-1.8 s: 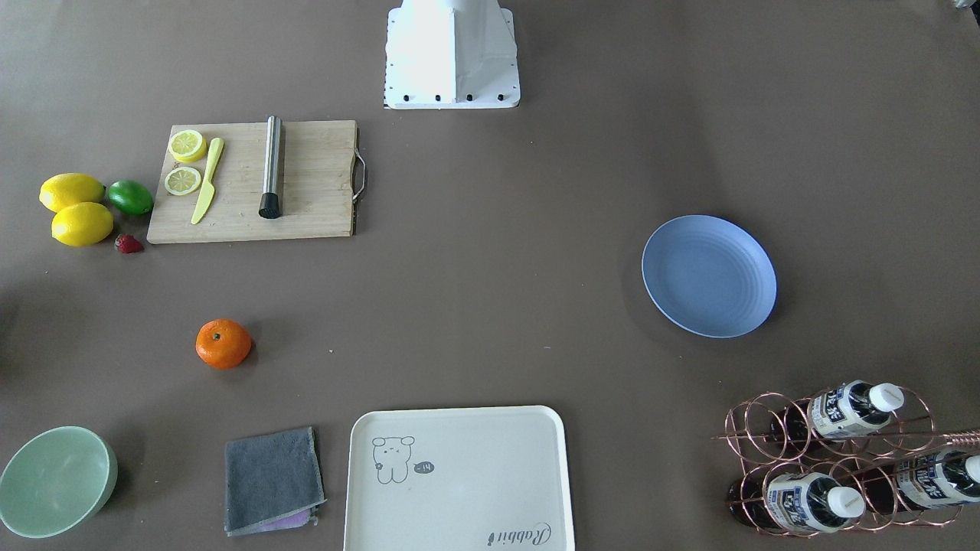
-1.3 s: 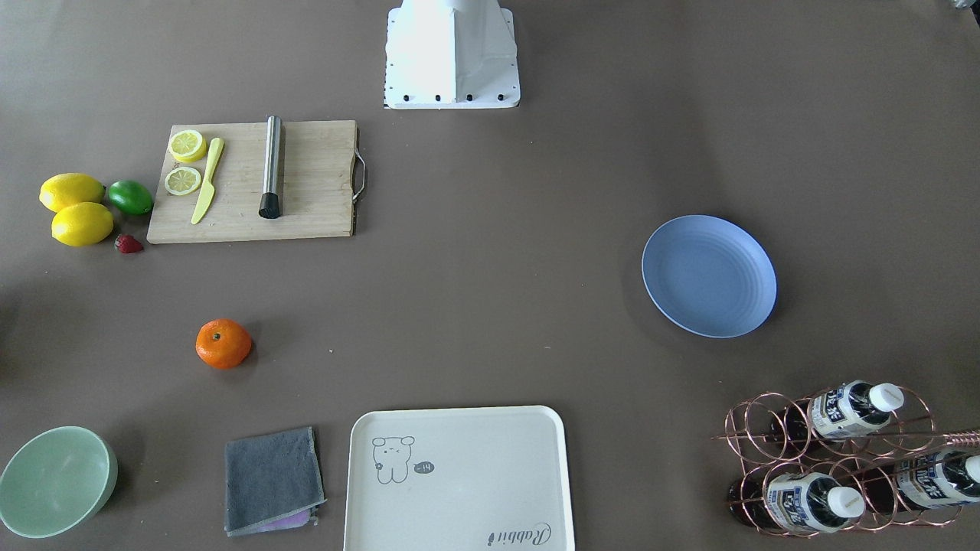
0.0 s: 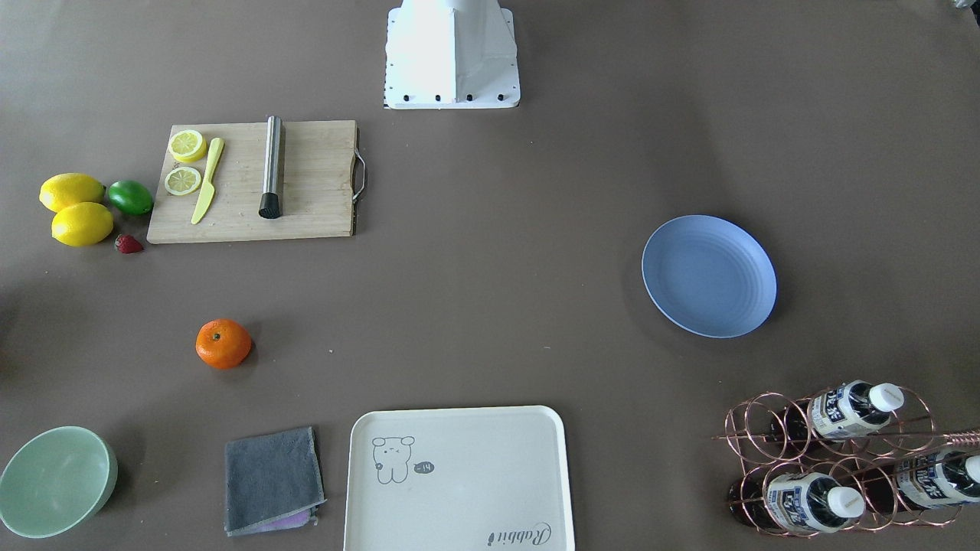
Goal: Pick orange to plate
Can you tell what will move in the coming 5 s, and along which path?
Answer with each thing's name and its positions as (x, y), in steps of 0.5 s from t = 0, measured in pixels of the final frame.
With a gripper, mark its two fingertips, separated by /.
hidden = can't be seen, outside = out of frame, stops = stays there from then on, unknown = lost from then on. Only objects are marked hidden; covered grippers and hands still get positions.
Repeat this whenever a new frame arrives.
blue plate: (709, 275) (709, 275) (709, 275) (709, 275) (709, 275) (709, 275) (709, 275) (709, 275) (705, 275) (692, 273) (609, 268)
robot's left gripper: outside outside outside outside outside/(943, 166) (895, 215)/(851, 213) (818, 242)/(778, 241) (787, 257)/(758, 257) (774, 260)/(755, 260) (754, 259)/(752, 259) (682, 253)/(681, 253)
robot's right gripper: outside outside outside outside outside outside outside outside outside outside (33, 225)/outside

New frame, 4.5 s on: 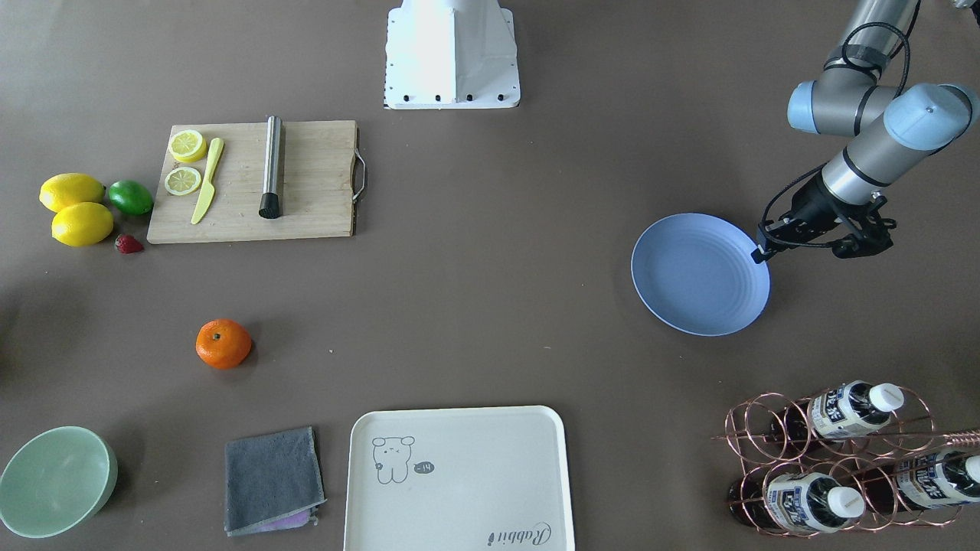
blue plate: (700, 274) (617, 268) (527, 254) (475, 238) (467, 228) stops
orange: (224, 343) (224, 343) (224, 343) (224, 343) (224, 343) (224, 343) (224, 343) (240, 328) (291, 282) (343, 236) (395, 222)
robot's left gripper: (756, 259)/(754, 259) (694, 254)/(693, 254) (577, 237)/(576, 237) (529, 213)/(527, 213) (527, 210)/(525, 210) (523, 206)/(522, 207) (530, 204)/(508, 207) (537, 200)/(500, 205) (538, 195)/(500, 198) (594, 209)/(554, 211) (671, 226)/(629, 228)
robot's right gripper: outside (20, 222)/outside (157, 247)/(92, 259) (213, 267)/(152, 277) (243, 287)/(184, 294) (256, 317)/(199, 325) (252, 336)/(196, 344) (253, 346)/(204, 353) (267, 326)/(219, 330) (353, 241)/(307, 241) (443, 212)/(401, 212)

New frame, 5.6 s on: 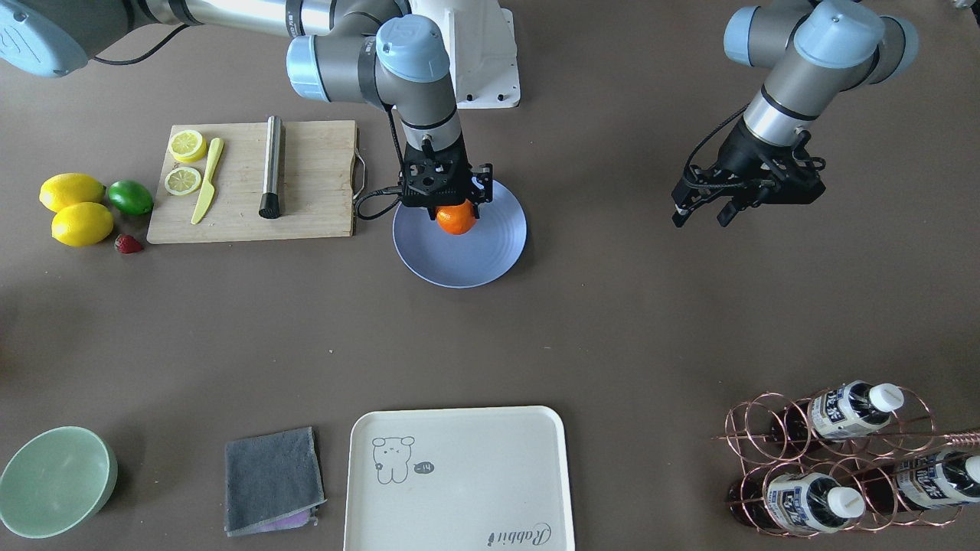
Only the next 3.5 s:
robot's left gripper: (717, 224)/(675, 225) (722, 223)/(679, 223) (736, 224)/(694, 224) (892, 226)/(843, 221) outside outside outside outside
robot's right gripper: (477, 216)/(437, 218) (476, 220)/(437, 222) (479, 217)/(427, 219) (364, 219)/(306, 226) (44, 236)/outside outside outside outside

